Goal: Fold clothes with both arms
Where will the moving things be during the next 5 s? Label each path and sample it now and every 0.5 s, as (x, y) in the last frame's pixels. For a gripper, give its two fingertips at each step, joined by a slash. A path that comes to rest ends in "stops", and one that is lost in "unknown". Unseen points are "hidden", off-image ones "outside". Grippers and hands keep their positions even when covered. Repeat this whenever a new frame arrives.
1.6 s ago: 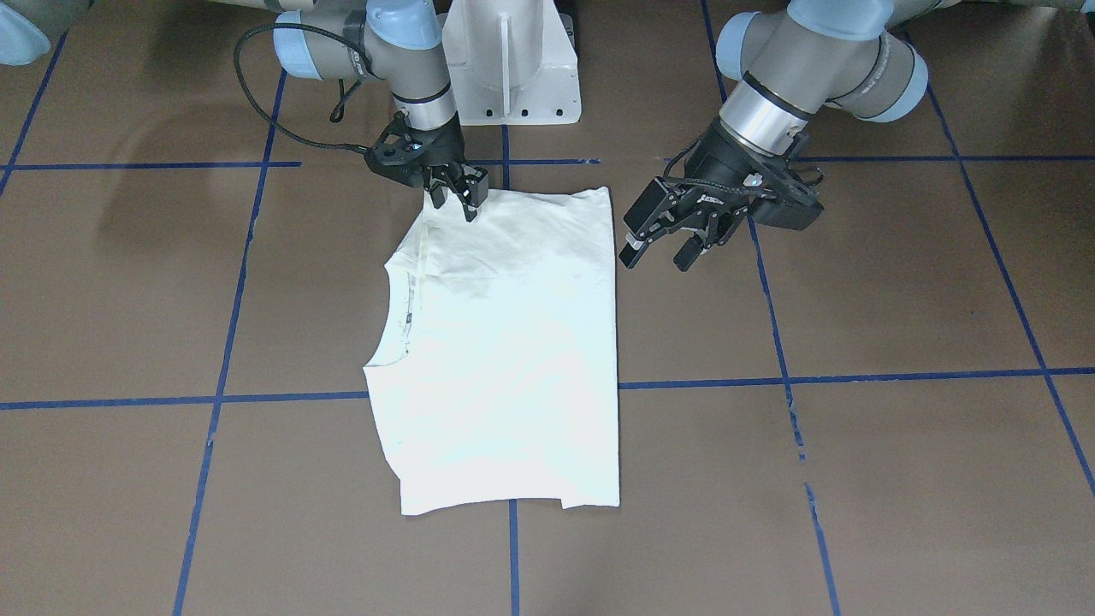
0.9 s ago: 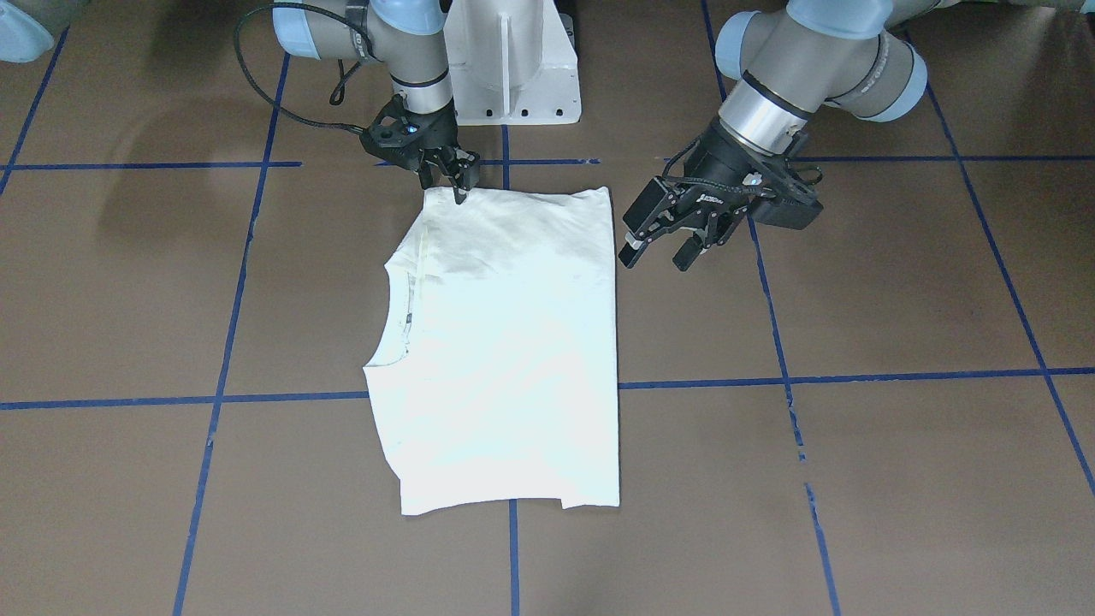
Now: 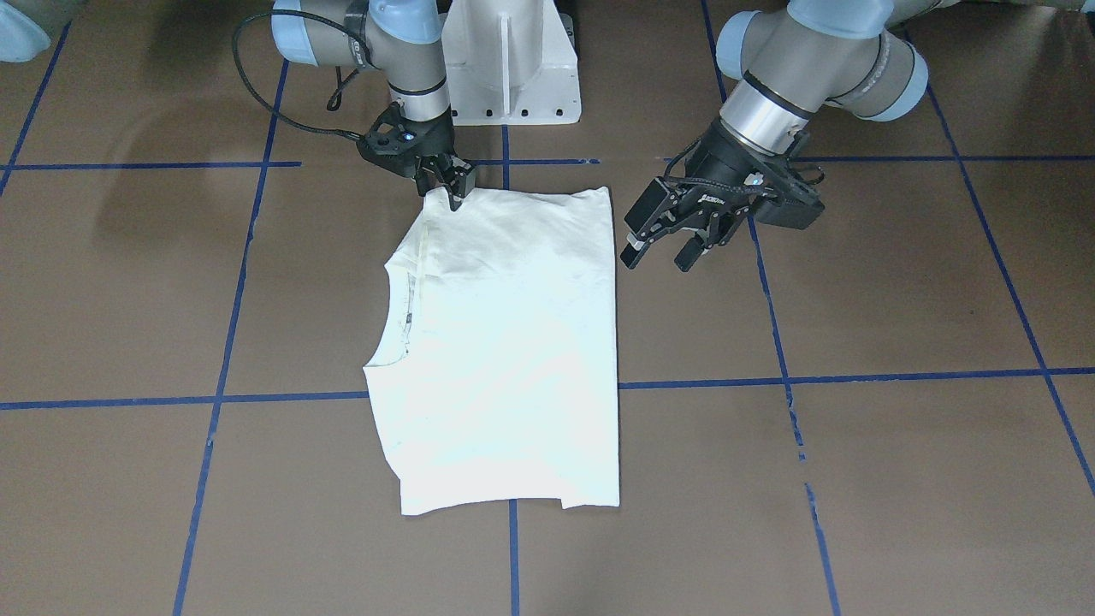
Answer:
white T-shirt: (503, 351) (502, 349) (502, 348) (501, 346) (498, 339) (493, 330) (492, 328) (492, 324) (495, 309) (499, 294) (503, 267)
robot's left gripper: (677, 270)/(626, 267) (676, 269)/(626, 265) (681, 264)/(631, 260) (684, 261)/(635, 256) (655, 233)/(609, 233) (615, 190)/(574, 200) (597, 172)/(562, 183) (595, 172)/(563, 182) (580, 180)/(579, 181) (571, 132)/(571, 132) (568, 80)/(567, 80)
robot's right gripper: (457, 210)/(427, 197) (448, 212)/(425, 200) (440, 209)/(431, 205) (439, 206)/(436, 205) (432, 185)/(430, 185) (421, 180)/(419, 180) (421, 179)/(419, 178) (422, 179)/(419, 178) (417, 180)/(414, 180) (422, 168)/(420, 167) (414, 126)/(412, 125)

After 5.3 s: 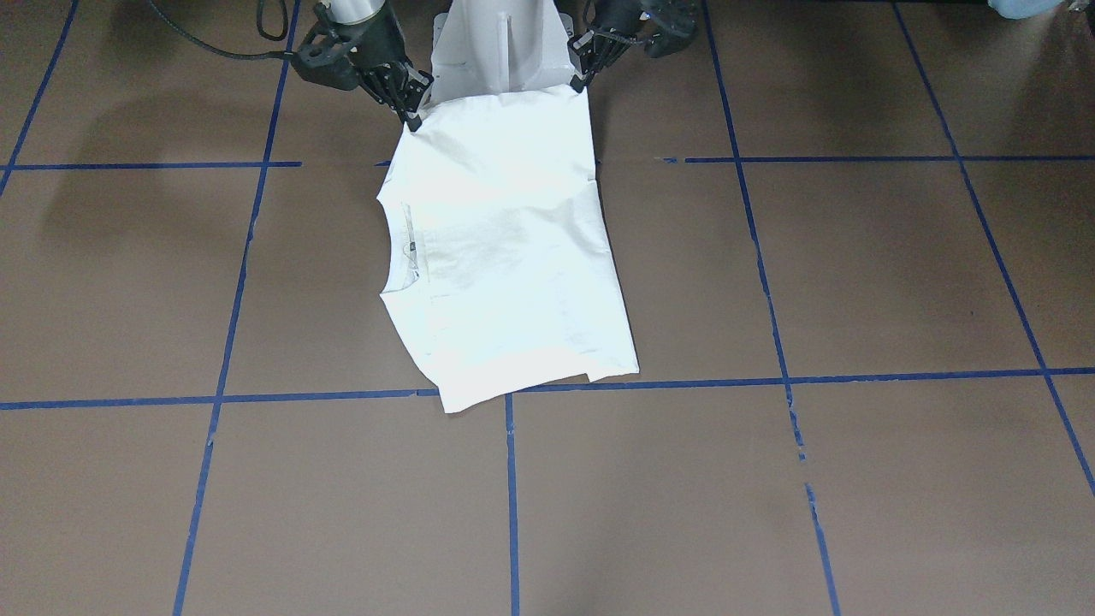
white T-shirt: (505, 252) (509, 275) (513, 298) (518, 322) (514, 329) stops
robot's left gripper: (576, 89)/(575, 90) (580, 153)/(579, 154) (598, 244)/(597, 244) (622, 309)/(620, 309) (624, 333)/(623, 334) (647, 340)/(613, 350) (651, 320)/(601, 330) (653, 319)/(603, 328) (653, 318)/(604, 327) (624, 304)/(576, 314) (547, 311)/(533, 313)
robot's right gripper: (417, 132)/(415, 132) (414, 215)/(412, 214) (425, 294)/(423, 293) (439, 356)/(436, 355) (439, 377)/(434, 375) (452, 393)/(411, 377) (481, 348)/(445, 337) (472, 346)/(470, 345) (452, 413)/(452, 413) (380, 484)/(380, 484) (279, 469)/(279, 469)

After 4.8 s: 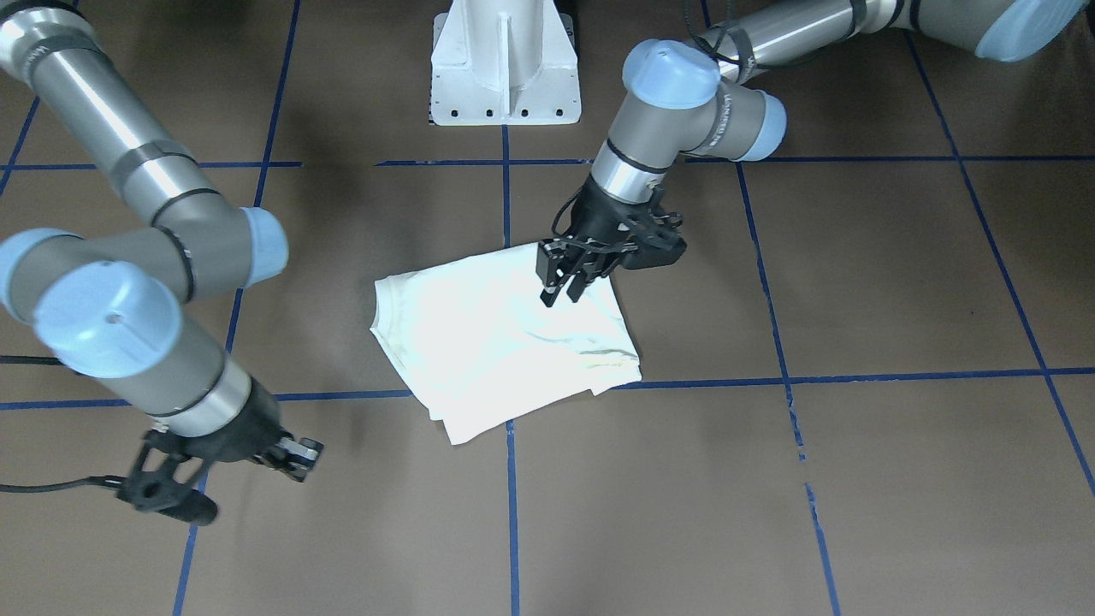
robot's left gripper: (575, 299)/(542, 304) (525, 335)/(524, 335) (523, 354)/(522, 354) (573, 414)/(573, 414) (618, 411)/(617, 411) (793, 378)/(793, 378) (1058, 333)/(1057, 333) outside outside outside outside
robot's right gripper: (305, 477)/(305, 477) (254, 458)/(254, 458) (248, 455)/(248, 455) (250, 454)/(250, 454) (224, 457)/(224, 457) (43, 468)/(43, 468) outside outside outside outside outside

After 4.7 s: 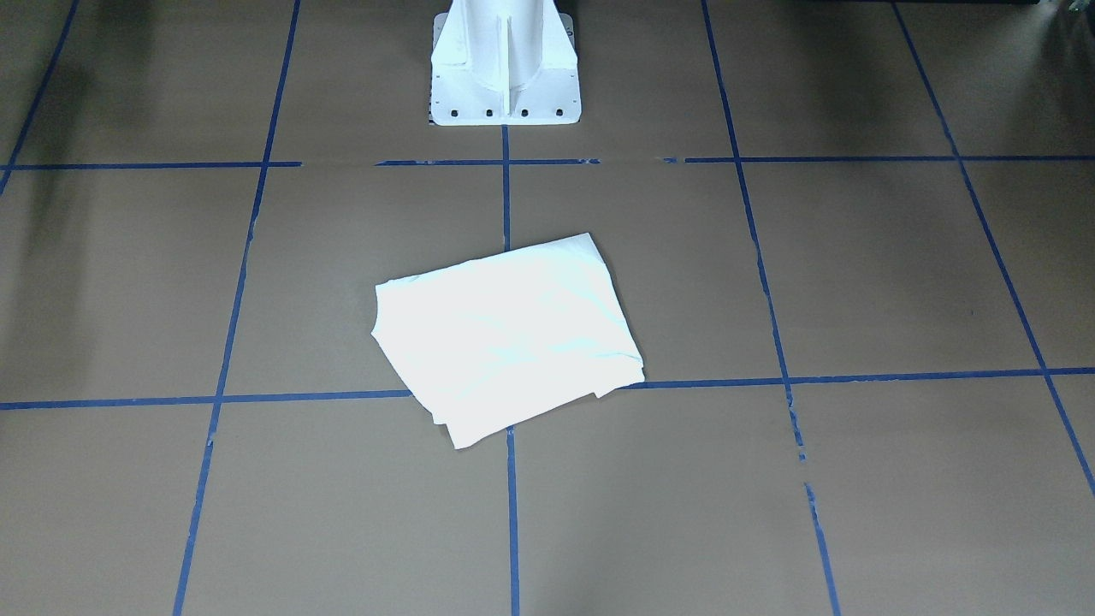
robot's left gripper: outside outside outside outside outside outside/(1082, 189) outside/(1082, 185) outside outside outside outside

